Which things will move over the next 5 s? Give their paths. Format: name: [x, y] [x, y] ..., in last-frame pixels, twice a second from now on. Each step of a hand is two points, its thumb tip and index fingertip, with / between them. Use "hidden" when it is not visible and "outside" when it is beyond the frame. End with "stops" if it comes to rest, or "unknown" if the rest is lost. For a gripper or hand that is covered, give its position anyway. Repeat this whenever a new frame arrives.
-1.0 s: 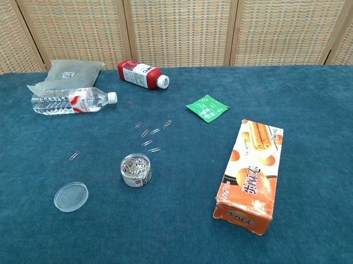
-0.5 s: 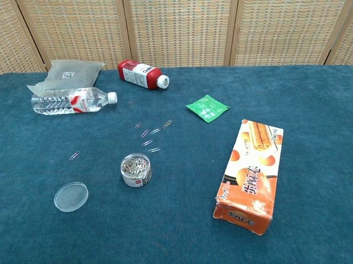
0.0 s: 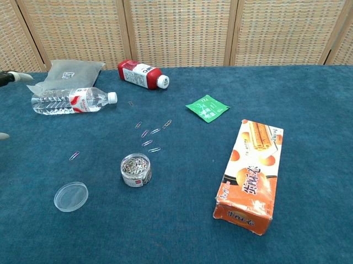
purple paper clip: [74, 156] [74, 156] [74, 156] [74, 156] [74, 156] [74, 156] [74, 156] [74, 156] [74, 146] [95, 137] [135, 146]
left robot hand: [8, 136]/[32, 79] [50, 152]/[68, 129] [56, 157]/[74, 137] [63, 162]/[77, 146] [65, 163]/[75, 151] [68, 160]/[77, 148] [70, 161]/[78, 151] [70, 159]/[72, 154] [71, 148]/[68, 145] [92, 139]/[89, 136] [132, 149]/[129, 145]

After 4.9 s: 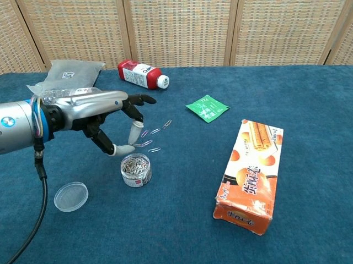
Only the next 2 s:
purple paper clip: [137, 145] [129, 150] [128, 155] [132, 163] [132, 163]
left robot hand: [134, 148]/[131, 144] [126, 153]/[123, 149] [124, 157]/[121, 153] [113, 159]/[143, 104] [77, 119]/[105, 56]

